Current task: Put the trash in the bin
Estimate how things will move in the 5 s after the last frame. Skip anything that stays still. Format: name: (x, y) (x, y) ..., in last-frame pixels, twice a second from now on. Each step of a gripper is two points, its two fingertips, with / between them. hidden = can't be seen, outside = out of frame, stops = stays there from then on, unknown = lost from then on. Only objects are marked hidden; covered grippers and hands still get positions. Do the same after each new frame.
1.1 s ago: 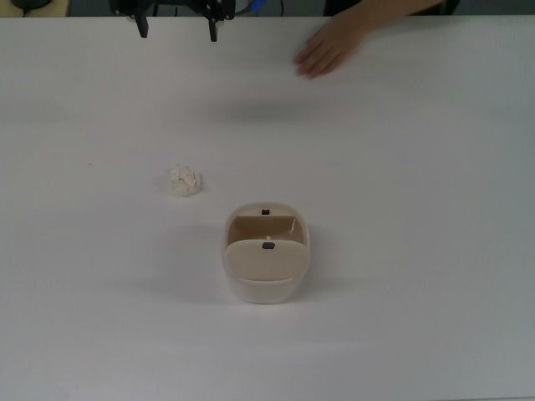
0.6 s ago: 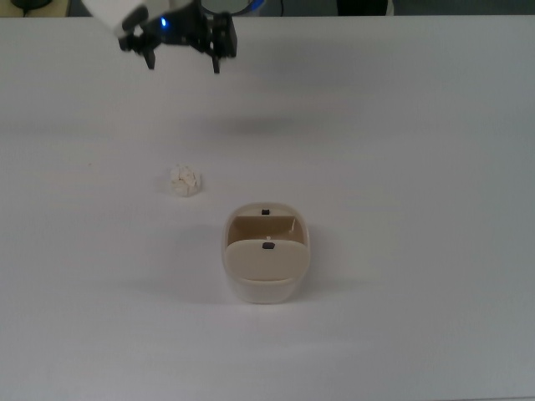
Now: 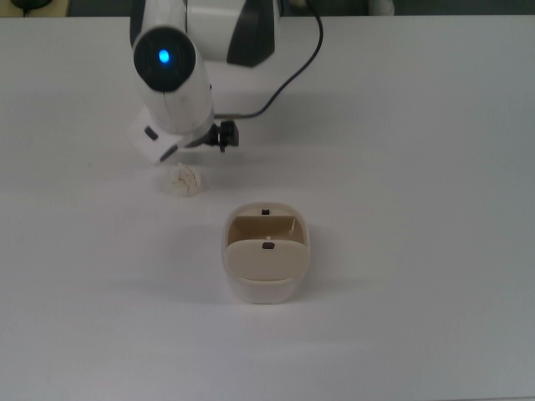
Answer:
crumpled white paper ball: (186, 180) (185, 180) (180, 183) (177, 194) (235, 228) hidden hidden hidden hidden hidden hidden
black two-finger robot gripper: (166, 150)/(222, 152) (161, 172)/(209, 174) (160, 186)/(199, 189) (162, 196)/(196, 200) (216, 220)/(262, 216) (212, 206)/(275, 199) (161, 122)/(230, 120) (125, 46)/(197, 48) (123, 42)/(195, 43) (124, 42)/(196, 43) (128, 43)/(200, 43)

